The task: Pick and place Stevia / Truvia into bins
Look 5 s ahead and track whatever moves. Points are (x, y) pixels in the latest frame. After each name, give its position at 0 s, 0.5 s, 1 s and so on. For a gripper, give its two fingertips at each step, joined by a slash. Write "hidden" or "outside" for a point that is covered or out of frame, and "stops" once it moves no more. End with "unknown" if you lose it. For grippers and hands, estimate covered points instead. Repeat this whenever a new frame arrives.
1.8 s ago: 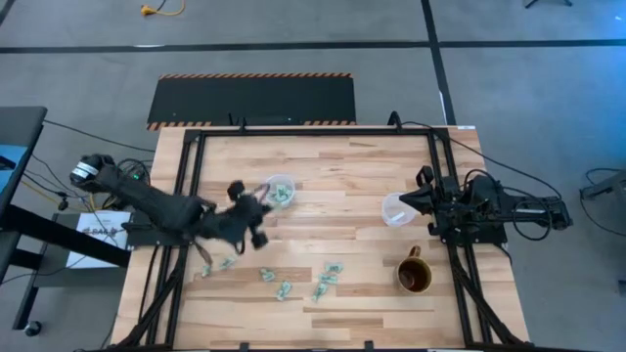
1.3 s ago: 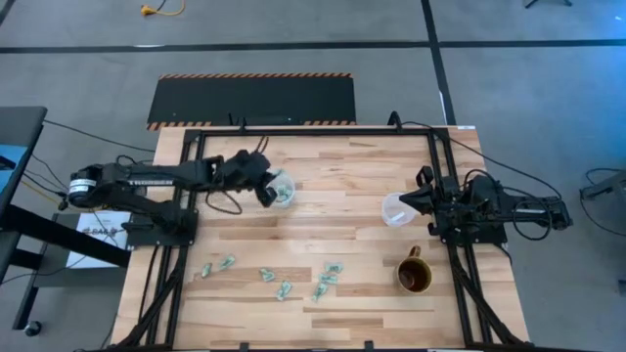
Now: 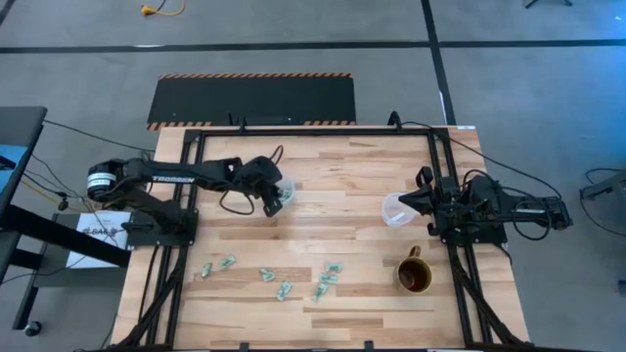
robot's left gripper: (280, 189)/(282, 195) (277, 210)/(279, 217) (273, 254)/(272, 262) (268, 266)/(267, 274) (267, 268)/(264, 276) (268, 265)/(266, 273) (269, 266)/(269, 267) (276, 251)/(276, 251) (275, 195)/(275, 196) (285, 185)/(285, 185) (282, 187)/(282, 187)

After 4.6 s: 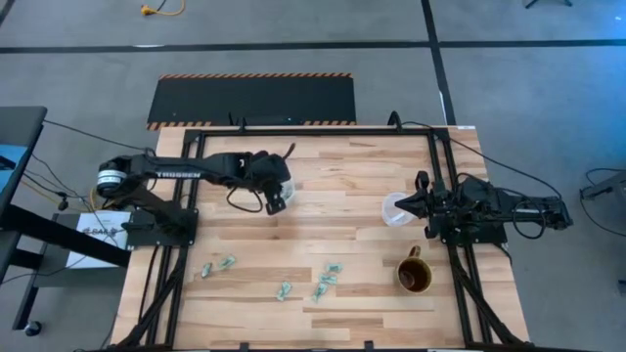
robot's left gripper: (282, 186)/(282, 186) (280, 188)/(280, 188) (280, 186)/(281, 189) (285, 196)/(286, 202) (255, 226)/(257, 233) (229, 249)/(233, 254) (225, 261)/(228, 267) (223, 258)/(228, 266) (223, 262)/(229, 271) (219, 256)/(224, 264) (224, 257)/(225, 258)

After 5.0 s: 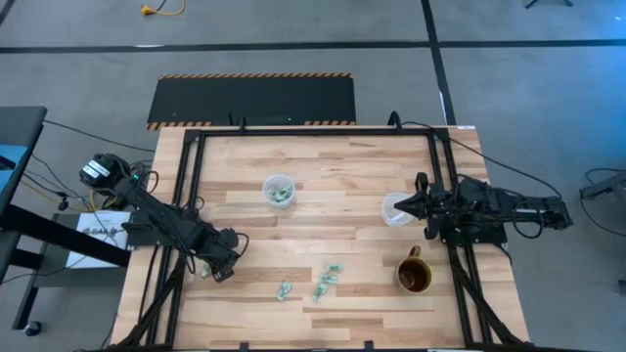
robot's left gripper: (224, 257)/(225, 258) (253, 235)/(253, 235) (271, 185)/(271, 185) (277, 189)/(277, 189) (278, 187)/(279, 190) (271, 201)/(275, 207) (226, 247)/(230, 253) (204, 254)/(210, 259) (205, 265)/(212, 269) (204, 271)/(211, 275) (201, 267)/(209, 270)

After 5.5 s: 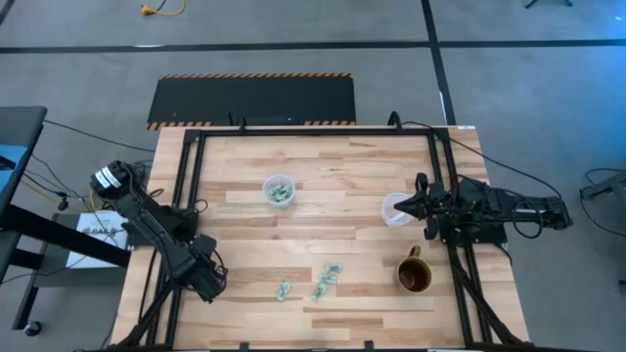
robot's left gripper: (196, 263)/(203, 266) (194, 263)/(201, 267) (203, 266)/(205, 267) (241, 242)/(242, 242) (272, 200)/(272, 200) (269, 187)/(269, 187) (276, 184)/(277, 186) (284, 184)/(286, 188) (277, 194)/(277, 195) (277, 203)/(277, 203) (262, 197)/(262, 197)

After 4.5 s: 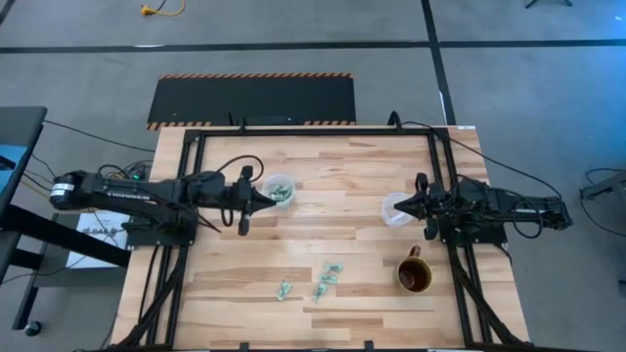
robot's left gripper: (277, 203)/(277, 203) (262, 197)/(262, 197) (251, 196)/(251, 196) (250, 194)/(250, 194) (249, 195)/(249, 195) (247, 199)/(247, 199) stops
robot's right gripper: (395, 207)/(395, 207) (395, 205)/(395, 205) (407, 192)/(407, 192) (410, 199)/(410, 199) (384, 220)/(379, 213) (350, 245)/(347, 237) (341, 269)/(340, 261) (338, 267)/(337, 260) (339, 276)/(337, 269) (337, 274)/(335, 263) (334, 273)/(333, 263)

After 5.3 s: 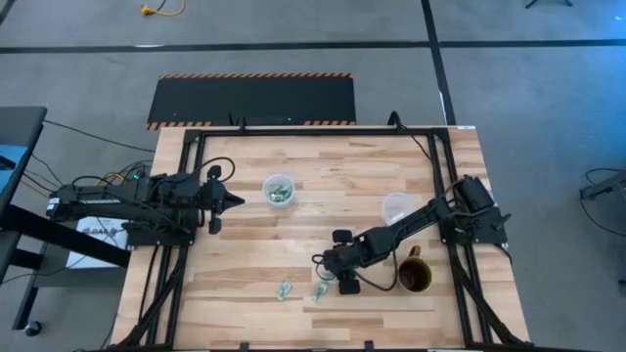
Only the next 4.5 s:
green sweetener packet: hidden hidden (305, 199) (293, 194) (277, 186) stops
robot's right gripper: (334, 273)/(333, 264) (333, 268)/(333, 267) (315, 232)/(315, 231) (294, 177)/(294, 176) (277, 187)/(277, 186) (279, 191)/(279, 185) (309, 227)/(307, 220) (340, 279)/(338, 270) (335, 282)/(332, 273) (330, 283)/(328, 271)

